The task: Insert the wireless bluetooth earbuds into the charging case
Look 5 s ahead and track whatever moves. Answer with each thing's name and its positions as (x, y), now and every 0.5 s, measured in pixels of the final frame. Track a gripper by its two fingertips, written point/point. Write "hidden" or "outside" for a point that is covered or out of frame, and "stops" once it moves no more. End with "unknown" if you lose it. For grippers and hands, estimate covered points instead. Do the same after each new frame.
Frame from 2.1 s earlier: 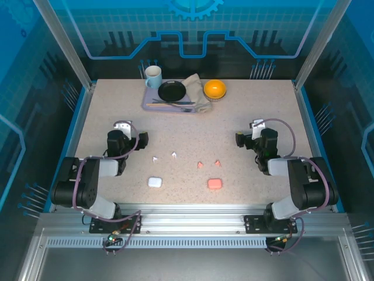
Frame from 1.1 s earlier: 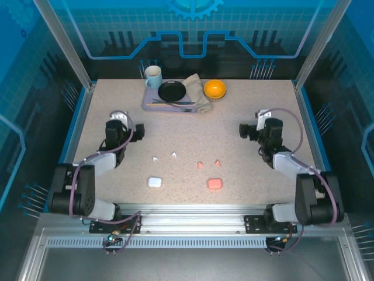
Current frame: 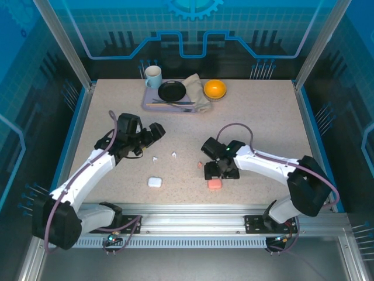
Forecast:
pink charging case: (214, 184) (214, 184) (215, 184) (212, 181) (206, 165) (198, 142) (193, 136) (192, 134) (193, 133) stops
robot's left gripper: (147, 144)/(162, 132) (157, 143)/(173, 132) (160, 142)/(176, 131) (160, 142)/(176, 131) (161, 143)/(176, 134) (166, 143)/(177, 137) (180, 145)/(188, 142) (189, 139)/(195, 137) (191, 137)/(196, 135) stops
robot's right gripper: (211, 176)/(229, 176) (207, 181)/(225, 181) (207, 183)/(224, 183) (209, 183)/(221, 183) (198, 163)/(210, 166) (196, 135)/(204, 143) (190, 129)/(196, 139) (190, 128)/(195, 138) (190, 127)/(195, 138) (191, 127)/(196, 137) (197, 116)/(205, 132)

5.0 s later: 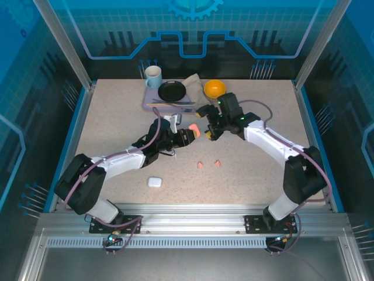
pink charging case: (194, 131) (189, 128) (190, 130) (191, 130) (192, 129) (194, 125) (195, 124) (196, 125) (197, 125) (197, 119) (196, 127)
robot's left gripper: (193, 135)/(195, 134) (186, 131)/(188, 131) (189, 134)/(191, 134) (189, 134)/(190, 134) (189, 133)/(190, 133) (191, 129)/(192, 129) (193, 128)/(194, 128) (195, 130)/(196, 130) (195, 130)/(197, 129) (188, 124)/(197, 124) (186, 129)/(194, 131)
robot's right gripper: (198, 115)/(205, 131) (207, 122)/(218, 125) (193, 133)/(203, 131) (200, 131)/(209, 131) (205, 131)/(212, 132) (205, 130)/(208, 131) (202, 130)/(205, 131) (201, 127)/(204, 128) (201, 129)/(201, 129) (203, 121)/(203, 121) (203, 130)/(204, 130)

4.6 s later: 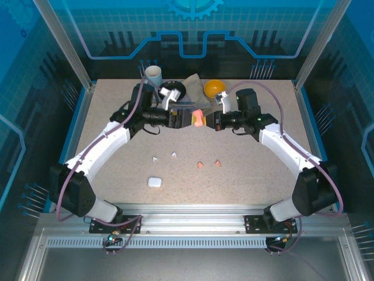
pink charging case: (198, 118) (196, 129) (195, 136) (195, 135) (195, 134) (195, 133) (195, 132) (192, 134) (189, 138) (187, 141) (181, 131)
robot's left gripper: (186, 120)/(196, 121) (185, 132)/(193, 134) (189, 134)/(194, 134) (191, 136)/(195, 136) (192, 137)/(195, 136) (192, 138)/(195, 138) (193, 137)/(195, 137) (194, 136)/(195, 136) (184, 142)/(185, 144) (186, 141)/(189, 144) (182, 133)/(186, 136)
robot's right gripper: (203, 121)/(203, 121) (203, 130)/(203, 130) (200, 135)/(200, 135) (199, 134)/(199, 134) (199, 133)/(199, 133) (199, 132)/(199, 132) (199, 132)/(199, 132) (199, 131)/(201, 130) (215, 115)/(223, 114) (215, 138)/(224, 141) (205, 150)/(215, 153)

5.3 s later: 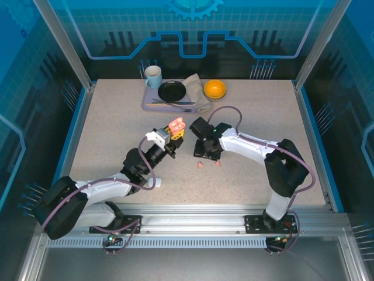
pink charging case: (177, 125) (177, 124) (176, 124) (176, 123) (176, 123) (176, 122) (176, 123) (176, 121) (180, 117) (186, 111) (188, 105)
robot's left gripper: (179, 126)/(182, 129) (178, 125)/(182, 128) (178, 125)/(182, 128) (178, 125)/(181, 128) (178, 124)/(182, 127) (178, 124)/(182, 126) (178, 124)/(182, 126) (177, 122)/(181, 125) (182, 119)/(186, 122) (189, 112)/(192, 115) (192, 105)/(195, 107)
robot's right gripper: (199, 155)/(209, 157) (198, 162)/(207, 167) (197, 162)/(205, 166) (197, 162)/(203, 166) (197, 163)/(203, 166) (198, 163)/(203, 166) (202, 157)/(207, 158) (214, 137)/(219, 138) (211, 104)/(216, 104) (200, 94)/(203, 93) (192, 98)/(195, 98)

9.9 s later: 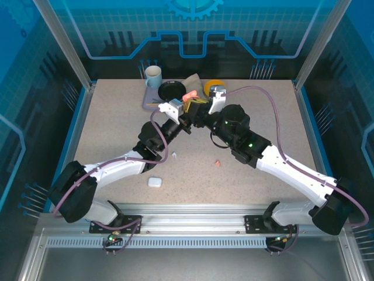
pink charging case: (191, 98) (191, 99) (192, 100) (192, 101) (190, 104) (188, 111) (189, 116) (189, 124) (192, 141) (194, 158) (195, 155)
pink earbud: hidden hidden hidden hidden (194, 105) (192, 111) (193, 117) (193, 125) (197, 144) (202, 162) (206, 163)
robot's left gripper: (194, 101)/(197, 104) (194, 102)/(197, 105) (194, 103)/(198, 106) (194, 103)/(198, 106) (193, 106)/(196, 108) (191, 113)/(194, 116) (192, 118)/(195, 121) (191, 126)/(194, 129) (189, 147)/(192, 150) (194, 164)/(197, 166) (193, 159)/(196, 161)
robot's right gripper: (190, 102)/(192, 101) (187, 101)/(192, 100) (191, 98)/(199, 98) (193, 95)/(202, 96) (202, 95)/(213, 97) (198, 119)/(206, 117) (190, 127)/(198, 123) (199, 128)/(208, 125) (219, 143)/(228, 145) (220, 149)/(229, 152) (217, 155)/(227, 158)

